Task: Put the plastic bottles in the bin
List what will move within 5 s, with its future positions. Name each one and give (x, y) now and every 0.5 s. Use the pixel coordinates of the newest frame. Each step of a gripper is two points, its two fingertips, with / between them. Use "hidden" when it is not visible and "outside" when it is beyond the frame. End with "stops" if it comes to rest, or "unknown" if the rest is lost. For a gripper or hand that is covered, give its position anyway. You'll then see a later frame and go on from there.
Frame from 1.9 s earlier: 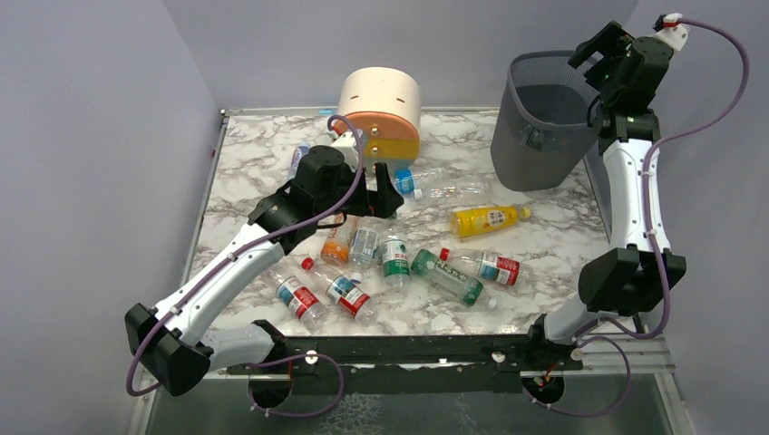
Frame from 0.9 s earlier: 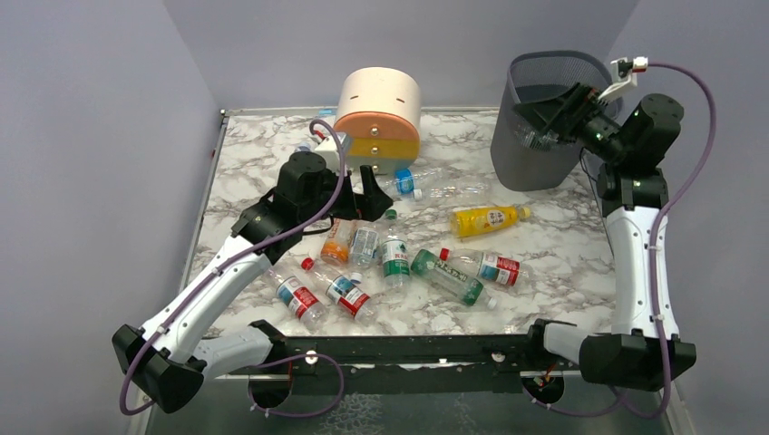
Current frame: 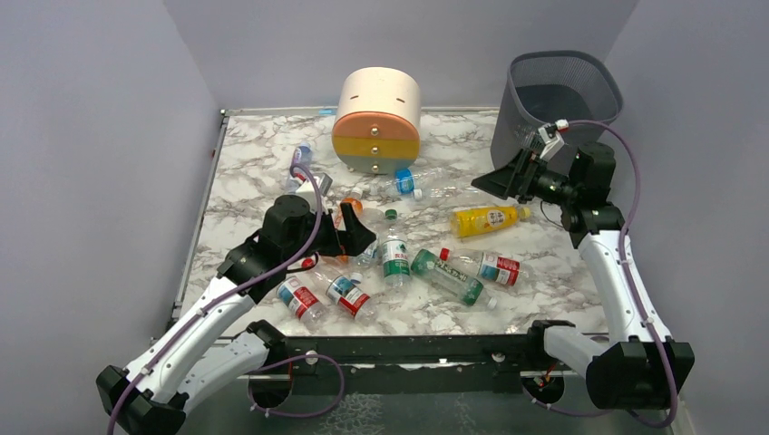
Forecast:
orange drink bottle: (342, 233) (342, 233) (342, 233) (342, 233) (343, 233) (345, 231) (344, 229) (345, 221) (363, 227) (380, 236) (395, 243)
left gripper: (376, 238)/(354, 255) (378, 233)/(357, 246) (371, 225)/(352, 236) (359, 222)/(337, 230) (358, 232)/(332, 234) (358, 240)/(330, 239) (355, 243)/(330, 241) (353, 238)/(330, 237) (373, 246)/(349, 245) (389, 257)/(365, 257) (401, 266)/(377, 266)
right gripper: (471, 181)/(505, 199) (458, 190)/(491, 205) (449, 197)/(481, 208) (446, 200)/(478, 211) (445, 202)/(478, 213) (445, 204)/(478, 214) (444, 205)/(478, 214) (443, 205)/(477, 215) (443, 205)/(476, 214) stops

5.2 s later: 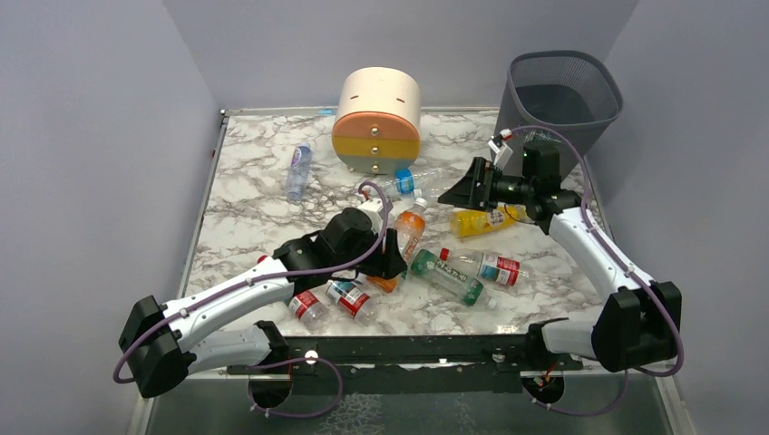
orange drink bottle: (400, 245) (407, 245) (413, 244) (417, 242) (417, 242) (419, 238) (420, 223) (421, 203) (440, 172) (521, 91) (552, 91)
left gripper: (406, 269)/(382, 269) (413, 266)/(389, 267) (419, 263)/(395, 265) (424, 261)/(399, 263) (425, 260)/(400, 263) (428, 251)/(402, 268) (420, 249)/(397, 269) stops
right gripper: (437, 198)/(469, 209) (427, 206)/(456, 217) (416, 215)/(443, 224) (411, 217)/(435, 225) (412, 217)/(434, 225) (412, 216)/(434, 221) (413, 202)/(435, 207) (413, 184)/(437, 190) (432, 154)/(458, 161) (523, 69)/(546, 88) (565, 51)/(583, 73)

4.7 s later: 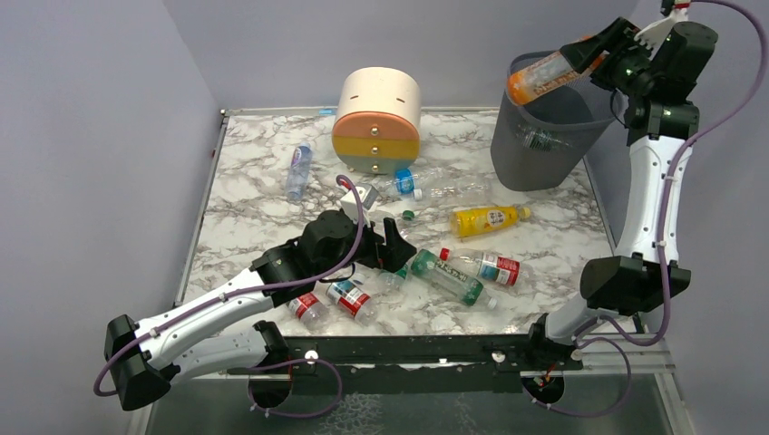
orange drink bottle: (554, 70) (550, 105) (545, 126) stops
left gripper: (416, 250)/(393, 272) (416, 250)/(393, 272) (416, 251)/(393, 272) (415, 254)/(392, 274) (413, 257)/(391, 277) (410, 259)/(389, 277) (403, 257)/(383, 272) (391, 247)/(370, 258) (380, 240)/(357, 247) (382, 250)/(357, 253) (385, 258)/(357, 257)
right gripper: (560, 49)/(579, 72) (569, 52)/(585, 74) (559, 58)/(580, 81) (507, 82)/(540, 104) (459, 125)/(492, 141) (443, 166)/(475, 179) (434, 194)/(466, 205) (435, 203)/(467, 214) (436, 209)/(469, 220) stops

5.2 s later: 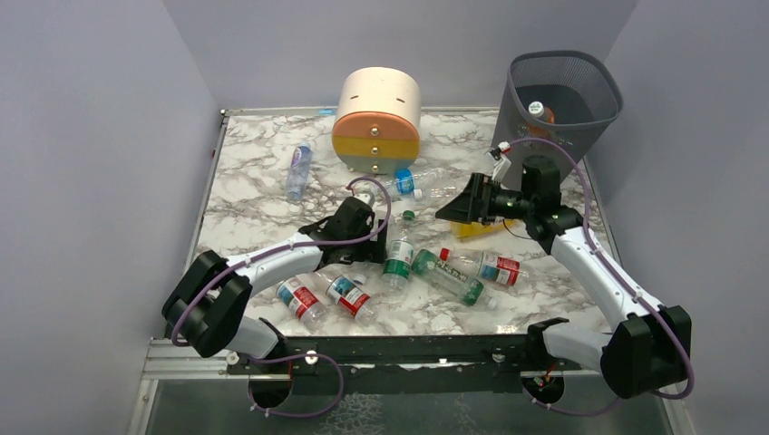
clear bottle with pale label: (371, 244) (378, 239) (386, 232) (393, 232) (400, 233) (406, 235) (408, 234) (410, 233) (419, 217) (448, 166) (506, 101)
left gripper: (386, 258)/(358, 257) (388, 253)/(363, 254) (391, 248)/(369, 251) (399, 247)/(377, 250) (406, 248)/(384, 251) (414, 250)/(391, 252) (418, 249)/(395, 255) (415, 246)/(392, 265) (404, 244)/(379, 267) (400, 240)/(373, 264) (399, 239)/(373, 264)
right gripper: (435, 214)/(467, 224) (433, 211)/(464, 221) (430, 208)/(461, 217) (424, 206)/(454, 216) (417, 208)/(447, 216) (411, 210)/(439, 217) (411, 209)/(435, 214) (412, 207)/(436, 213) (422, 189)/(447, 196) (455, 138)/(479, 150) (520, 76)/(539, 96)

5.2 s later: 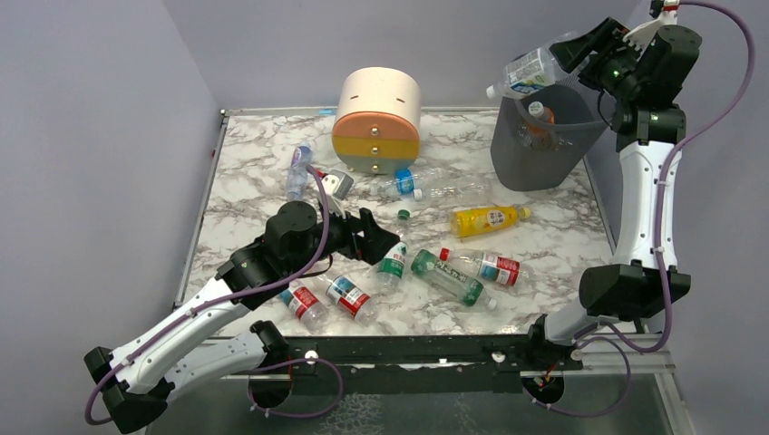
clear bottle with pale label: (533, 70) (563, 70) (565, 88) (553, 114) hidden hidden (550, 113) stops
left gripper: (399, 239)/(373, 264) (402, 239)/(375, 264) (402, 239)/(376, 263) (402, 239)/(376, 263) (402, 241)/(378, 264) (402, 243)/(380, 265) (404, 246)/(384, 266) (402, 260)/(381, 273) (401, 272)/(377, 279) (401, 277)/(377, 280) (400, 281)/(377, 280)
right gripper: (550, 47)/(567, 71) (578, 49)/(592, 72) (580, 54)/(595, 75) (566, 62)/(587, 81) (528, 87)/(554, 107) (491, 112)/(521, 132) (439, 156)/(472, 172) (420, 183)/(452, 195) (419, 191)/(450, 201) stops

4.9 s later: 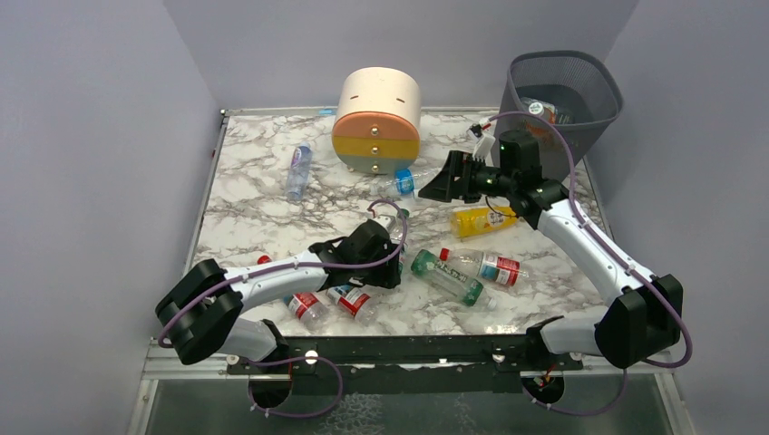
water bottle with green cap and label: (393, 252) (393, 252) (394, 243) (399, 238) (406, 234) (410, 232) (413, 224) (421, 182) (440, 142) (503, 109) (558, 79)
left gripper: (400, 280)/(377, 280) (399, 282)/(376, 281) (399, 277)/(378, 280) (402, 274)/(381, 282) (407, 272)/(385, 282) (410, 270)/(389, 283) (411, 269)/(389, 283) (407, 260)/(384, 279) (404, 253)/(380, 277) (403, 257)/(380, 279) (402, 260)/(381, 281)
right gripper: (418, 193)/(448, 203) (418, 198)/(448, 205) (416, 196)/(446, 204) (411, 197)/(440, 205) (407, 204)/(434, 213) (404, 208)/(429, 217) (406, 202)/(430, 210) (419, 157)/(444, 169) (443, 115)/(469, 132) (518, 83)/(539, 106) (584, 55)/(601, 83)

